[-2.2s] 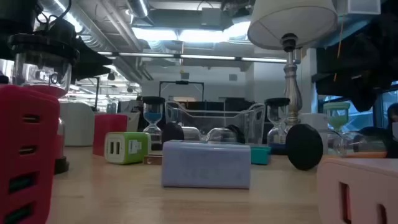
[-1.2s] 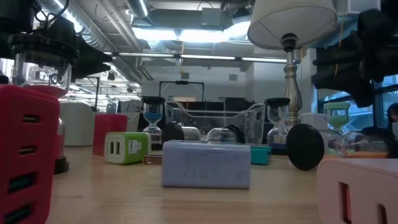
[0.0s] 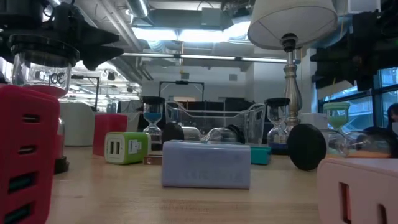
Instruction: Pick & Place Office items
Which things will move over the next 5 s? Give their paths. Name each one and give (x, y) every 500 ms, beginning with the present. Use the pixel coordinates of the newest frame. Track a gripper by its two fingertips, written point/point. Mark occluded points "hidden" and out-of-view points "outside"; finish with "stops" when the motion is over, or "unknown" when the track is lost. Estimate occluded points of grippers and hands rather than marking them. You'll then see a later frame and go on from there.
blue sand hourglass: (153, 123) (153, 123) (153, 123) (153, 123) (153, 123) (153, 123) (153, 123) (155, 120) (163, 105) (171, 90) (192, 83)
robot's left gripper: (125, 52)/(121, 39) (137, 59)/(135, 49) (146, 60)/(142, 49) (166, 72)/(163, 63) (164, 87)/(161, 76) (161, 94)/(156, 91) (157, 104)/(154, 102) (161, 110)/(159, 108) (160, 110)/(161, 106) (167, 94)/(168, 88) (204, 59)/(209, 55)

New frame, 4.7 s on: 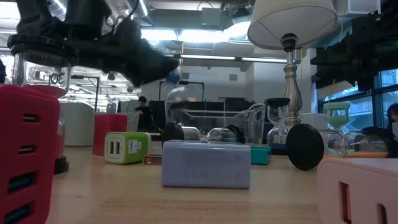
blue sand hourglass: (175, 84) (204, 82) (199, 106) (195, 121) (195, 123) stops
robot's left gripper: (178, 72)/(180, 63) (206, 69)/(213, 67) (198, 106)/(206, 105) (195, 110)/(204, 109) (194, 111)/(203, 110) (194, 111)/(203, 111) (198, 93)/(207, 92) (212, 77)/(218, 73) (202, 83)/(204, 77) (143, 74)/(124, 64) (130, 95)/(102, 93)

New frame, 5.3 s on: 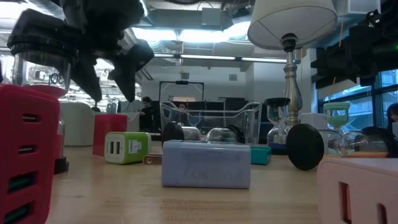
red wall charger: (110, 134) (112, 134) (122, 132) (156, 99) (147, 59) (117, 91) (110, 108) (108, 117) (108, 123) hidden hidden
robot's left gripper: (129, 101)/(99, 100) (130, 125)/(95, 125) (127, 131)/(109, 133) (157, 99)/(152, 101) (148, 51)/(148, 50) (110, 91)/(112, 92) (104, 118)/(108, 119) (102, 121)/(106, 122) (103, 120)/(107, 121) (119, 101)/(123, 101) (152, 66)/(153, 59)

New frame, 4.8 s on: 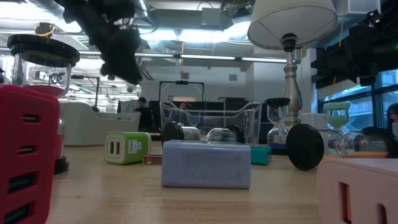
green USB charger: (127, 147) (127, 147) (127, 147) (127, 147) (127, 145) (126, 142) (124, 139) (131, 133) (141, 70) (112, 85) (99, 92)
robot's left gripper: (138, 84)/(142, 79) (161, 37)/(156, 27) (162, 75)/(142, 64) (159, 100)/(130, 96) (146, 111)/(111, 108) (143, 133)/(100, 133) (148, 149)/(109, 158) (152, 142)/(120, 150) (151, 77)/(143, 80) (110, 93)/(109, 99) (88, 108)/(90, 116)

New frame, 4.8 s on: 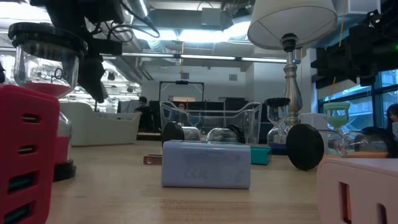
pink sand hourglass: (44, 103) (44, 103) (44, 103) (44, 103) (44, 103) (44, 103) (44, 103) (44, 103) (48, 103) (57, 105) (78, 91)
robot's left gripper: (100, 96)/(102, 102) (80, 119)/(84, 127) (81, 120)/(86, 128) (88, 113)/(94, 121) (123, 91)/(128, 87) (149, 4)/outside (138, 24)/outside (87, 37)/outside (100, 69)/(20, 43) (108, 75)/(30, 48) (100, 66)/(47, 49)

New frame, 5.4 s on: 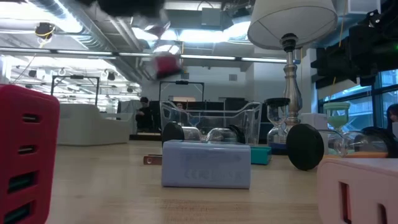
pink sand hourglass: (158, 37) (181, 65) (184, 99) (181, 118) (179, 122) (178, 124) stops
robot's left gripper: (162, 13)/(159, 3) (182, 47)/(192, 42) (182, 92)/(191, 88) (180, 105)/(188, 104) (178, 108)/(186, 107) (178, 108)/(186, 107) (183, 96)/(191, 96) (187, 57)/(195, 49) (194, 37)/(197, 18) (189, 29)/(193, 13) (188, 33)/(191, 19)
robot's right gripper: (311, 65)/(317, 72) (311, 65)/(317, 72) (311, 65)/(317, 72) (311, 65)/(317, 72) (311, 65)/(317, 72) (311, 65)/(317, 73) (311, 65)/(317, 72) (311, 65)/(317, 72) (311, 68)/(319, 71) (310, 57)/(311, 73) (312, 49)/(310, 71)

